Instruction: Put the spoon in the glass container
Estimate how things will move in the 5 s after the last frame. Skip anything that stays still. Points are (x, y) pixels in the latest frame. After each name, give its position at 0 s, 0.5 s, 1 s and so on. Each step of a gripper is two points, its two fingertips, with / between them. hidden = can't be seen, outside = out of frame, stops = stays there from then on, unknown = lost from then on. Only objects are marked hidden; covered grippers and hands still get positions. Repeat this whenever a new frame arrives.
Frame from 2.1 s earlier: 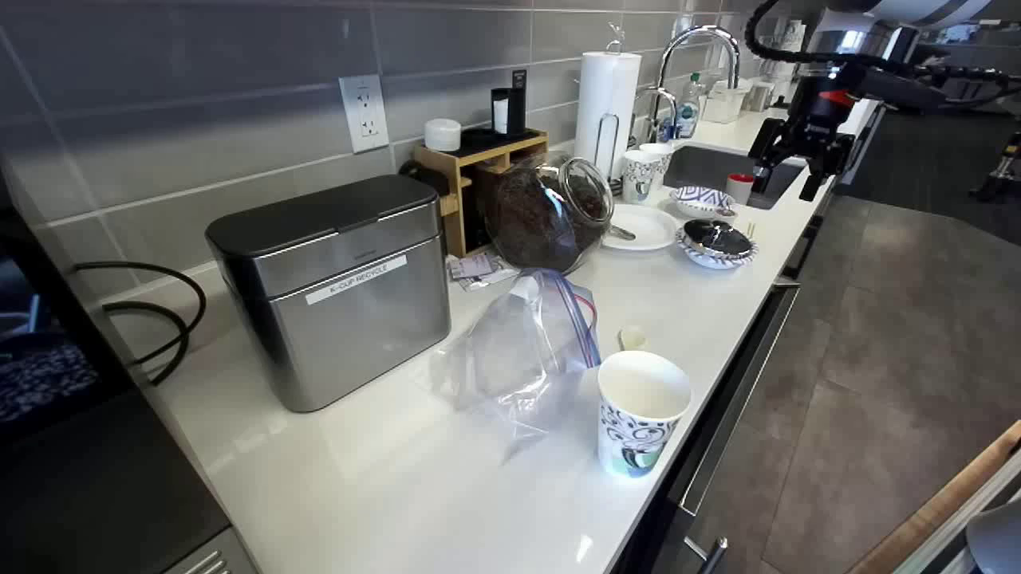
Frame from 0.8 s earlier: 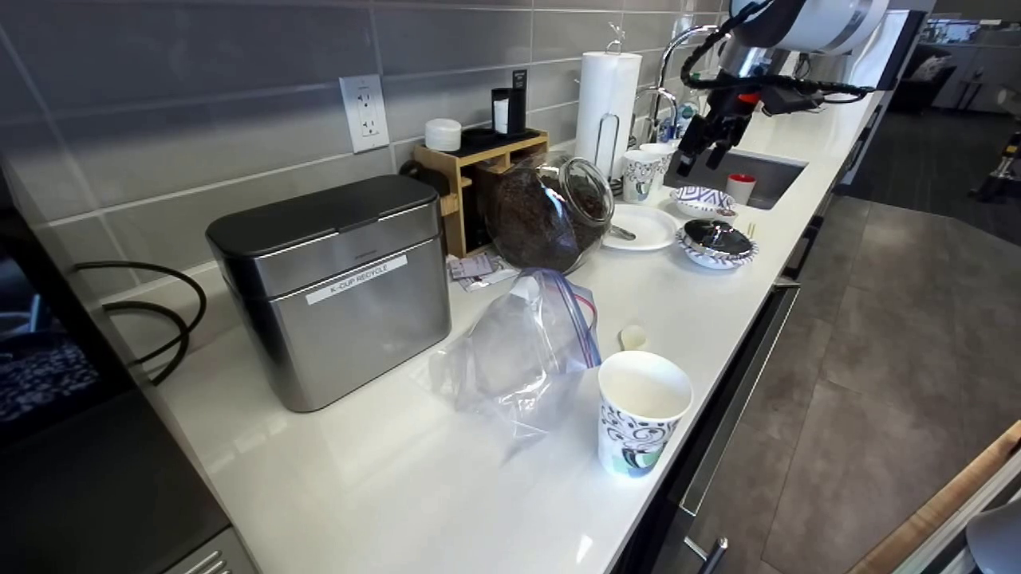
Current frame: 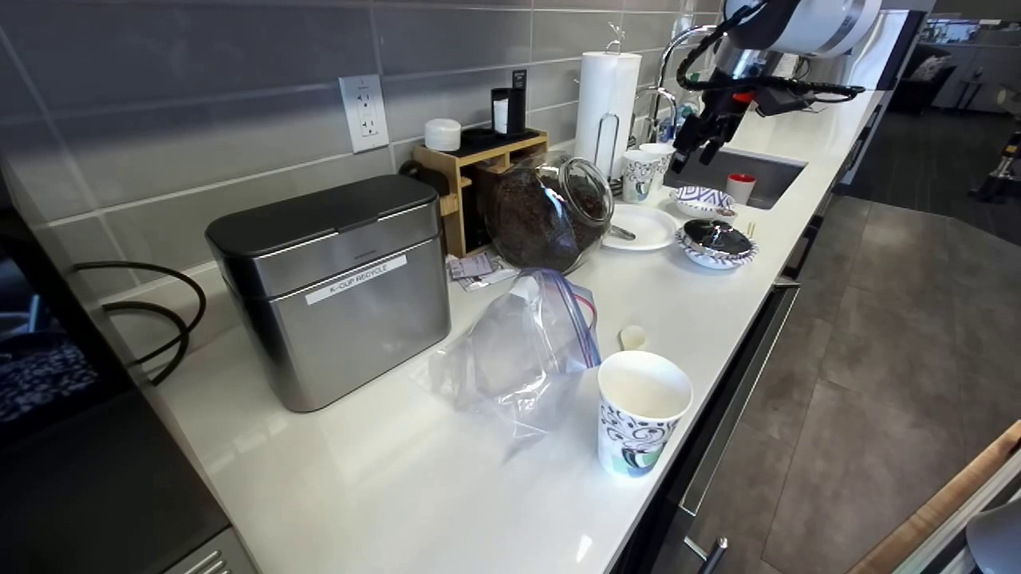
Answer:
gripper: (702, 164)/(677, 172) (676, 178)/(655, 189) (657, 196)/(638, 209) (652, 202)/(636, 217) (642, 210)/(627, 225) (636, 215)/(621, 230) (631, 218)/(617, 232) (624, 224)/(615, 233) stops

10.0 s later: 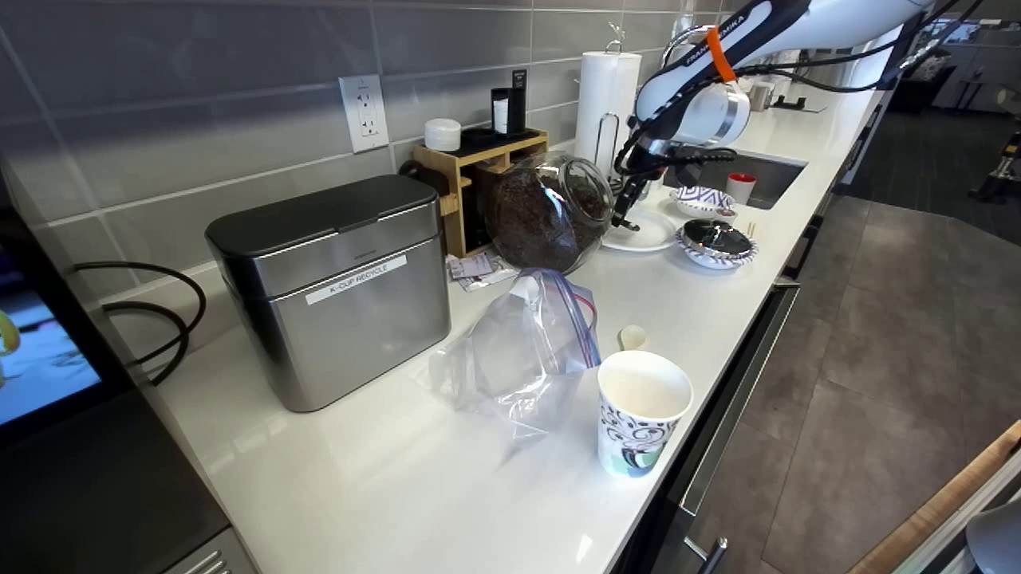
metal spoon: (619, 222) (620, 211) (630, 191) (640, 187) (650, 185) (660, 183) (636, 187) (610, 191) (597, 193) (588, 190) (581, 188)
gripper: (617, 221)/(614, 225) (619, 211)/(615, 215) (628, 192)/(626, 196) (651, 187)/(650, 191) (674, 191)/(676, 195) (661, 187)/(665, 191) (632, 187)/(637, 191) (612, 197)/(615, 200) (601, 197)/(601, 199) (587, 195)/(585, 198) (582, 193)/(580, 196)

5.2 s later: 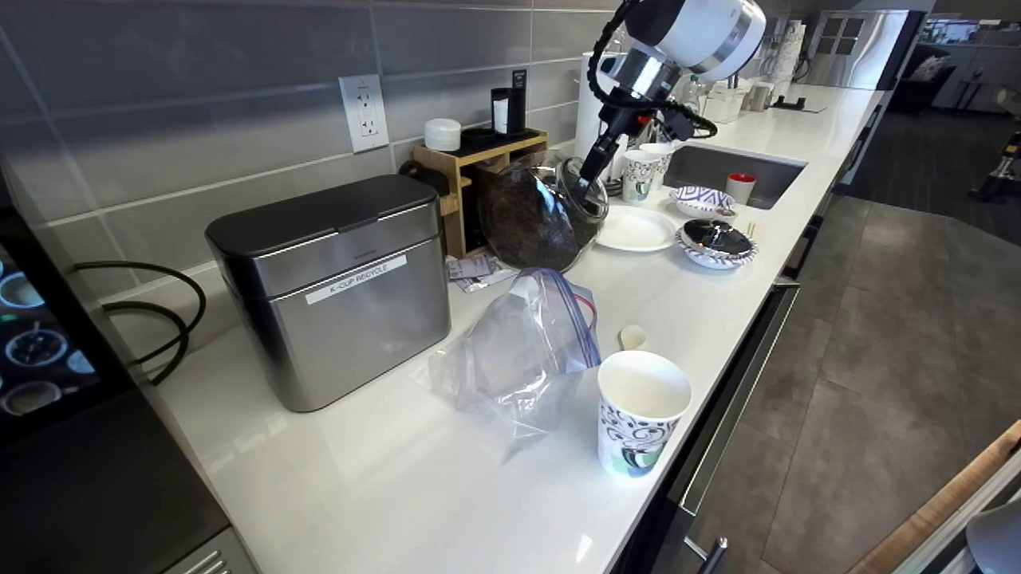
gripper: (578, 196)/(575, 199) (567, 212)/(564, 214) (562, 208)/(558, 210) (564, 204)/(559, 207) (567, 206)/(562, 209) (571, 205)/(562, 210) (572, 196)/(565, 199) (569, 193)/(569, 193) (584, 192)/(584, 193) (601, 190)/(601, 190) (621, 184)/(617, 185)

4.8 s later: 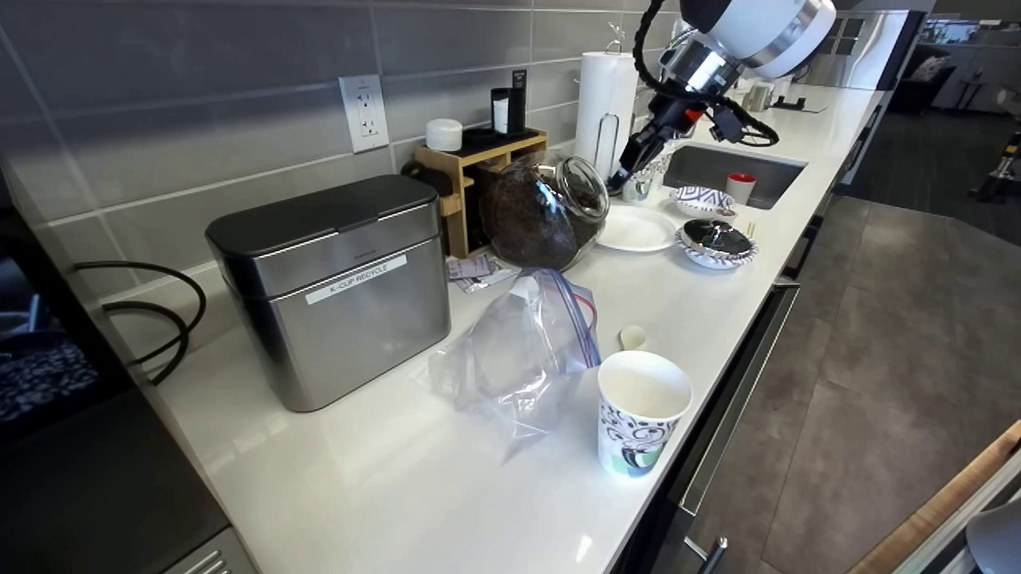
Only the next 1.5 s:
gripper: (614, 188)/(613, 188) (632, 180)/(623, 180) (662, 170)/(648, 167) (681, 151)/(664, 150)

